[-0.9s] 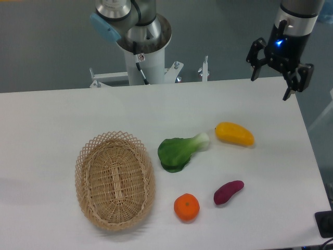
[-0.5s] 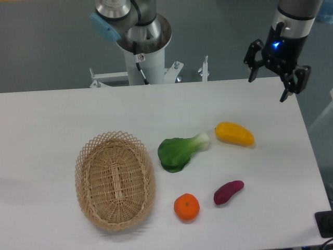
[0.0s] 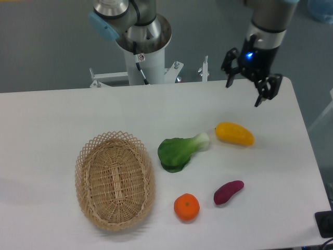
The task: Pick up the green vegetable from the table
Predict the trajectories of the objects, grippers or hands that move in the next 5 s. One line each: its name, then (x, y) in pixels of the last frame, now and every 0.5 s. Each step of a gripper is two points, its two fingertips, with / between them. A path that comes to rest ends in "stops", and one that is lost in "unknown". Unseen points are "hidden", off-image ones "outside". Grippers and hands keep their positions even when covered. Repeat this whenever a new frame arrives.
green bok choy: (181, 152) (181, 152) (181, 152) (181, 152) (181, 152) (181, 152) (183, 155) (187, 156) (196, 153) (217, 141) (228, 134)
gripper: (256, 102)/(230, 84) (223, 116)/(200, 100) (209, 140)/(192, 121) (207, 147)/(191, 128) (204, 147)/(187, 130) (202, 147)/(189, 134) (200, 146)/(193, 139) (206, 146)/(199, 140) (214, 142)/(206, 136) (233, 132)/(224, 126) (255, 116)/(244, 110)

